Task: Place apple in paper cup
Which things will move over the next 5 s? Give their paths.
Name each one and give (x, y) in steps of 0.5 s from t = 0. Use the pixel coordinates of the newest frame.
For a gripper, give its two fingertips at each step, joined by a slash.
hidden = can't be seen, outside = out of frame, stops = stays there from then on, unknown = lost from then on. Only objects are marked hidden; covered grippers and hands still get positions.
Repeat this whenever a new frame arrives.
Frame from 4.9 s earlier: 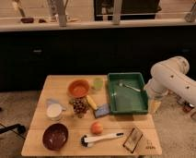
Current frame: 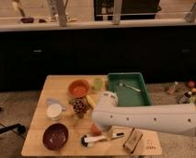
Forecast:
robot's right gripper: (109, 140)/(94, 122) (106, 139)/(91, 123) (103, 139)/(90, 123) (96, 133)/(89, 126) (87, 128)/(86, 127) (96, 132)/(86, 121) (103, 136)/(86, 119) (103, 136)/(86, 121) (104, 137)/(86, 124) (101, 135)/(89, 126) (95, 129)/(93, 128)

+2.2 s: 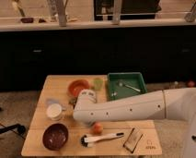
red apple: (97, 128) (97, 128) (96, 129) (96, 129) (96, 129) (95, 128) (94, 126) (92, 124) (89, 124) (86, 123) (83, 122)
robot's right gripper: (90, 130)/(85, 125) (100, 134)/(85, 119) (103, 136)/(86, 120) (104, 137)/(86, 123) (105, 137)/(87, 125) (98, 132)/(90, 127) (94, 129)/(93, 128) (93, 128)/(92, 127) (91, 126)/(90, 125) (88, 124)/(85, 122) (83, 124)/(78, 120)

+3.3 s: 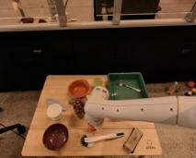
red apple: (94, 125) (91, 124) (87, 123) (84, 122) (81, 121) (78, 120) (75, 119) (72, 118) (68, 117) (65, 117) (60, 112)
robot's right gripper: (93, 128)/(92, 127) (92, 127)/(91, 126) (91, 124)/(90, 123) (84, 125)/(78, 120) (78, 123)/(74, 120) (73, 121)/(72, 120) (71, 120)/(69, 119) (69, 120)/(67, 119) (67, 120)/(66, 119) (66, 119)/(64, 118) (61, 114)/(59, 113)

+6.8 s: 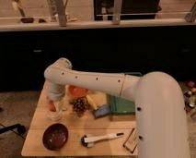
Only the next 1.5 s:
red apple: (54, 105) (54, 106) (53, 107) (54, 111)
robot's right gripper: (54, 109)/(52, 108) (57, 111)/(50, 106) (61, 115)/(44, 103) (60, 114)/(42, 102)

